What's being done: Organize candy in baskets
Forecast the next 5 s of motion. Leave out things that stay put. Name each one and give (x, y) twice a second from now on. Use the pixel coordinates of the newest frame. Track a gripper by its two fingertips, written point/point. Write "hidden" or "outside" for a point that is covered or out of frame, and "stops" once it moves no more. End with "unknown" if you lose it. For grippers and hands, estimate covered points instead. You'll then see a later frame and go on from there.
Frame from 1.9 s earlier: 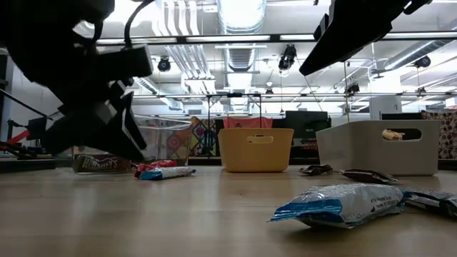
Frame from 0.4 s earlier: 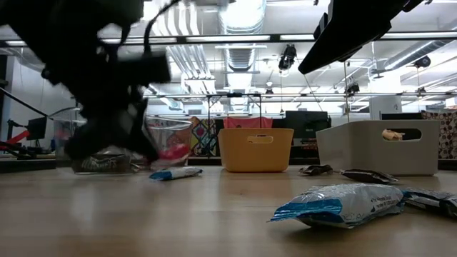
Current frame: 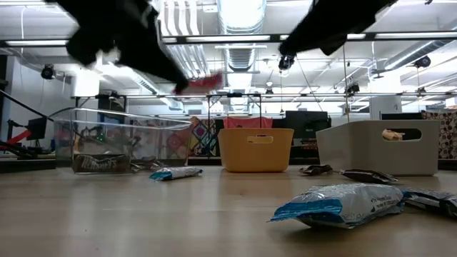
red candy packet: (198, 85) (211, 39) (217, 19) (229, 20) (246, 15) (247, 16) (259, 35) (297, 82) (338, 102) (364, 113) (372, 116)
robot's left gripper: (185, 84)/(185, 84) (209, 15)/(209, 15) (196, 21)/(196, 21) (206, 24)/(206, 24) (226, 7)/(226, 7) (225, 8)/(225, 8) (223, 26)/(223, 22) (218, 47)/(220, 44) (221, 51)/(223, 47) (191, 109)/(194, 105) (181, 124)/(184, 120)
robot's right gripper: (283, 52)/(283, 52) (272, 40)/(272, 40) (263, 14)/(263, 17) outside/(250, 22) outside/(247, 14) (250, 1)/(250, 3) (252, 7)/(252, 8) (301, 71)/(302, 72) (343, 93)/(344, 93) (364, 107)/(365, 107) (363, 108)/(365, 107)

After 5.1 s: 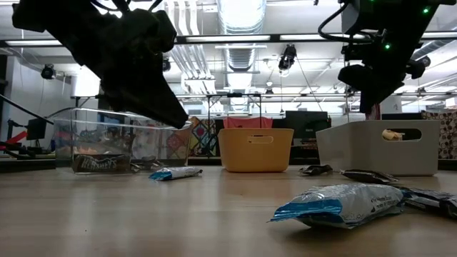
blue and silver snack packet: (176, 173) (176, 173) (176, 173) (176, 173) (177, 172) (185, 162) (209, 123) (233, 84) (248, 85) hidden hidden
robot's left gripper: (182, 124)/(184, 121) (183, 129)/(188, 126) (178, 152)/(183, 156) (174, 158)/(181, 162) (171, 172)/(178, 177) (178, 171)/(178, 171) (211, 98)/(211, 98) (227, 84)/(228, 84) (245, 85)/(246, 85) (244, 101)/(248, 101) (246, 89)/(252, 88)
robot's right gripper: (363, 109)/(366, 108) (357, 110)/(367, 107) (354, 109)/(363, 107) (352, 109)/(362, 107) (350, 109)/(359, 107) (353, 112)/(362, 110) (341, 97)/(349, 97) (320, 68)/(325, 72) (321, 67)/(325, 71) stops

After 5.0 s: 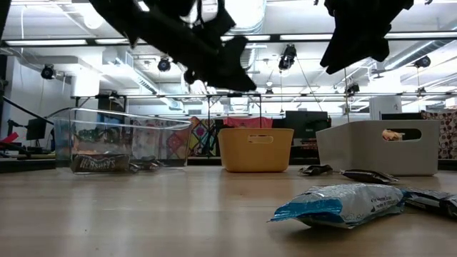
brown Hershey's chocolate bar: (368, 176) (368, 176) (368, 176) (368, 176) (364, 175) (361, 175) (350, 159) (326, 127) (273, 70) (247, 52) (241, 54)
robot's left gripper: (246, 89)/(252, 88) (244, 31)/(248, 27) (220, 34)/(223, 32) (219, 36)/(222, 35) (217, 41)/(220, 40) (218, 42)/(221, 41) (216, 52)/(215, 49) (223, 40)/(223, 34) (213, 39)/(208, 31) (222, 53)/(217, 45) (228, 52)/(224, 46)
robot's right gripper: (323, 65)/(328, 71) (325, 56)/(328, 67) (385, 123)/(389, 130) (385, 162)/(390, 159) (367, 173)/(383, 166) (369, 187)/(376, 183) (366, 180)/(367, 180) (342, 137)/(342, 137) (277, 77)/(277, 78) (253, 61)/(253, 62) (247, 63)/(246, 65)

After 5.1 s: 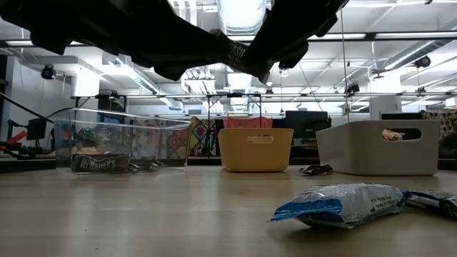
brown Hershey's chocolate bar: (241, 55) (201, 76) (162, 96) (130, 120) (126, 149) (123, 158) stops
robot's left gripper: (228, 55)/(226, 52) (201, 67)/(201, 66) (139, 72)/(139, 72) (126, 110)/(126, 110) (123, 125)/(126, 126) (153, 89)/(155, 86) (171, 15)/(171, 7) (198, 18)/(199, 11) (206, 19)/(208, 12) (197, 11)/(197, 5) (191, 15)/(191, 11)
robot's right gripper: (247, 63)/(246, 66) (250, 43)/(247, 57) (252, 16)/(249, 38) (252, 18)/(249, 39) (258, 27)/(254, 46) (273, 80)/(278, 88) (297, 119)/(301, 120) (306, 139)/(308, 136) (310, 145)/(312, 140) (318, 157)/(321, 151) (296, 148)/(304, 145)

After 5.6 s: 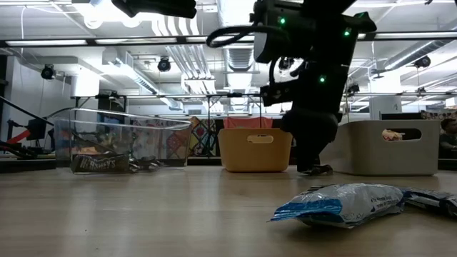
small brown chocolate bar: (316, 170) (314, 170) (304, 161) (276, 129) (239, 68) (217, 30) (208, 23) (201, 22) (157, 50) (134, 86) (137, 131)
robot's left gripper: (192, 13)/(192, 9) (193, 12)/(193, 8) (197, 28)/(198, 25) (204, 25)/(204, 21) (205, 38)/(205, 27) (217, 41)/(218, 28) (219, 34)/(219, 33) (215, 27)/(215, 27) (153, 56)/(153, 56) (128, 94)/(128, 94) (127, 96)/(131, 97)
robot's right gripper: (301, 169)/(305, 160) (305, 176)/(305, 172) (300, 162)/(300, 162) (264, 108)/(264, 108) (239, 39)/(239, 40) outside outside outside (242, 16)/(245, 30) (245, 30)/(249, 43) (249, 38)/(253, 50)

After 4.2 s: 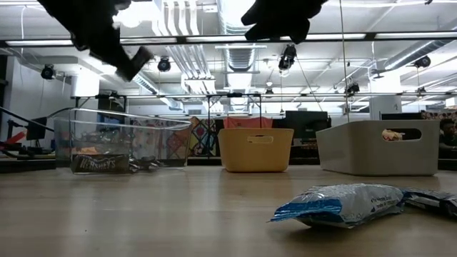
small brown chocolate bar: (135, 64) (134, 101) (139, 151) (140, 161) stops
blue and silver snack packet: (341, 205) (341, 205) (341, 205) (341, 205) (341, 205) (341, 205) (334, 199) (298, 154) (245, 85) (241, 99) (248, 126)
robot's left gripper: (134, 71)/(134, 71) (127, 98)/(129, 98) (138, 87)/(141, 87) (156, 52)/(157, 48) (171, 63)/(173, 60) (171, 62)/(172, 59) (171, 62)/(172, 59) (171, 62)/(172, 59) (170, 63)/(172, 60) (172, 58)/(174, 54) (173, 63)/(175, 59)
robot's right gripper: (245, 23)/(248, 36) (247, 35)/(251, 47) (256, 47)/(260, 59) (286, 46)/(280, 59) (332, 97)/(304, 105) (381, 175)/(329, 173) (374, 212)/(342, 205) (328, 179)/(325, 179) (253, 86)/(252, 86) (249, 100)/(249, 99) (256, 123)/(257, 123)

